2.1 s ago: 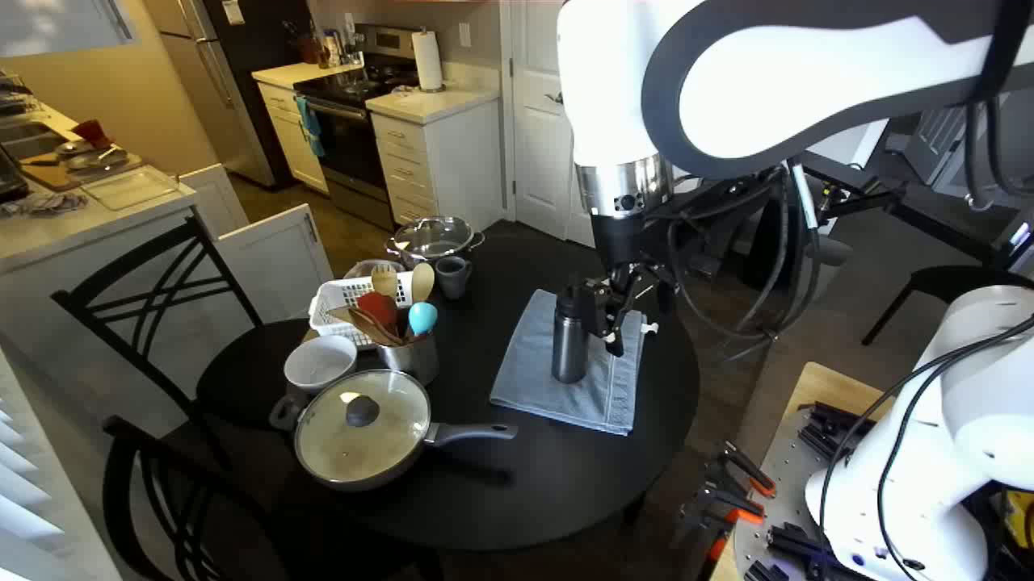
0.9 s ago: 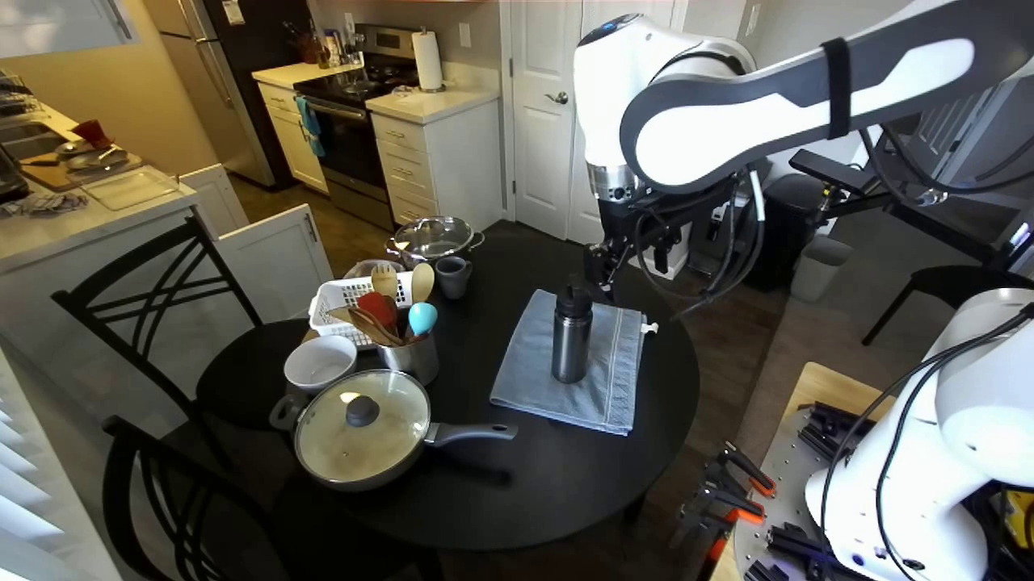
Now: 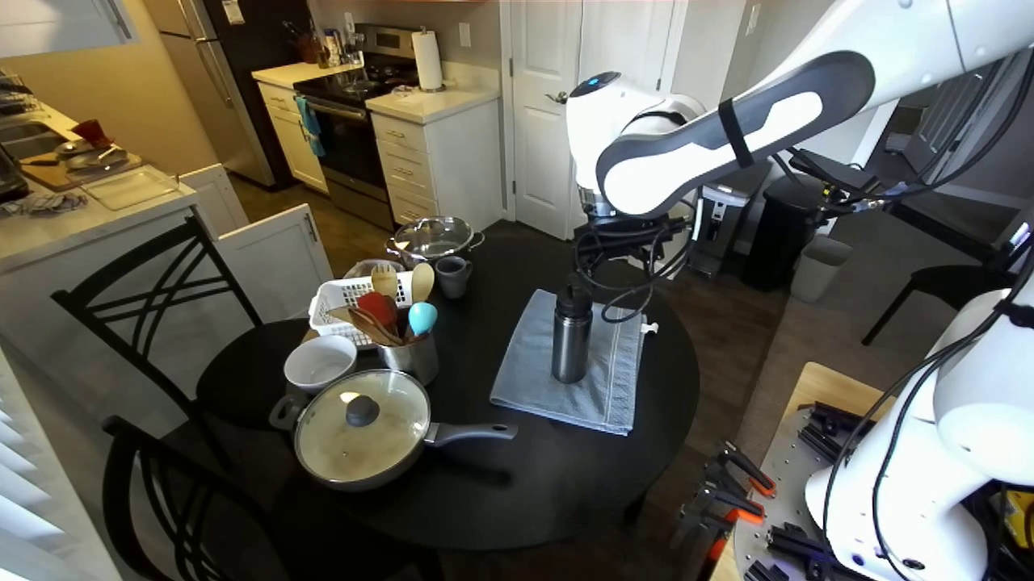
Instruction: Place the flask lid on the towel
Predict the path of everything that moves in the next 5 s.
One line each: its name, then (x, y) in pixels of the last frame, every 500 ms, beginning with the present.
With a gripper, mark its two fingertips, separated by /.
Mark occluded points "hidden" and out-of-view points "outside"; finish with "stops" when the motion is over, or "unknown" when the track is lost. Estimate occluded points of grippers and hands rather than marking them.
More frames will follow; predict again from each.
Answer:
gripper: (645, 276)/(597, 283) (634, 257)/(587, 264) (623, 259)/(579, 262) (612, 281)/(570, 279) (605, 291)/(564, 285) (598, 290)/(558, 283) (587, 284)/(547, 278) (593, 284)/(552, 281) (600, 285)/(559, 285) (602, 287)/(562, 288) (592, 288)/(569, 288)

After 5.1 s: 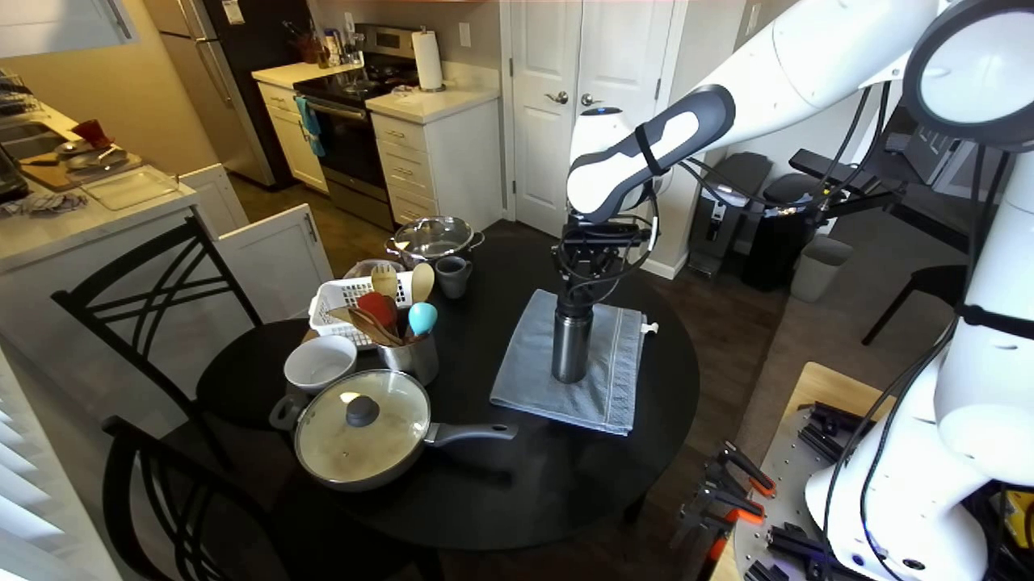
black flask lid: (574, 300) (575, 298) (574, 283) (590, 263) (622, 286) (638, 303) (631, 300) (613, 295) (603, 300) (604, 313) (605, 322)
gripper: (590, 287)/(569, 287) (582, 285)/(572, 285) (580, 269)/(570, 269) (597, 246)/(587, 245) (627, 270)/(618, 270) (642, 291)/(634, 290) (633, 288)/(625, 286) (617, 289)/(610, 286) (602, 285)/(596, 281) (610, 312)/(605, 306) (610, 311)/(605, 306)

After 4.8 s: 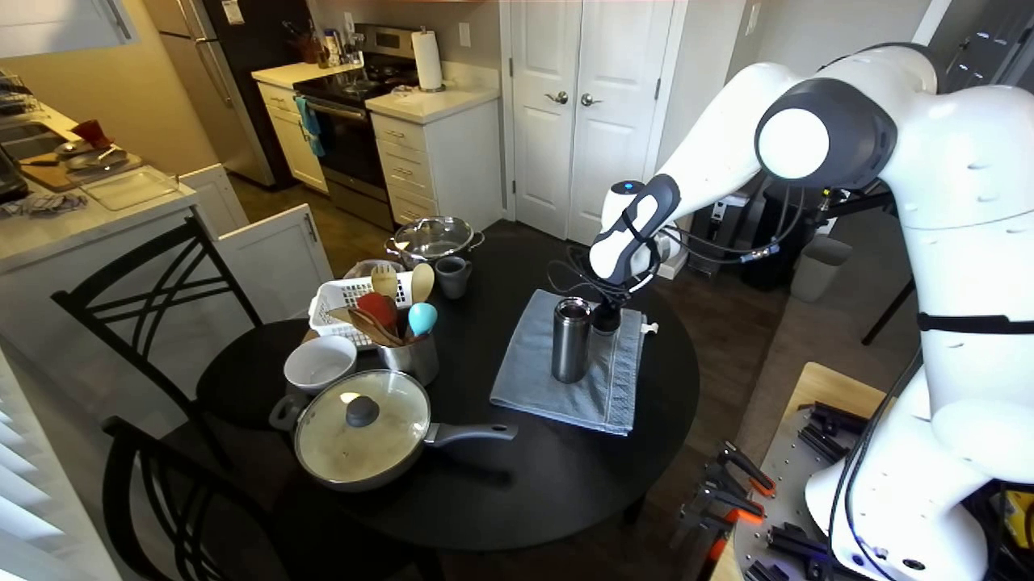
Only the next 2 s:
gripper: (611, 311)/(606, 306) (611, 314)/(602, 304) (615, 315)/(597, 295) (616, 294)/(591, 274) (626, 281)/(596, 265)

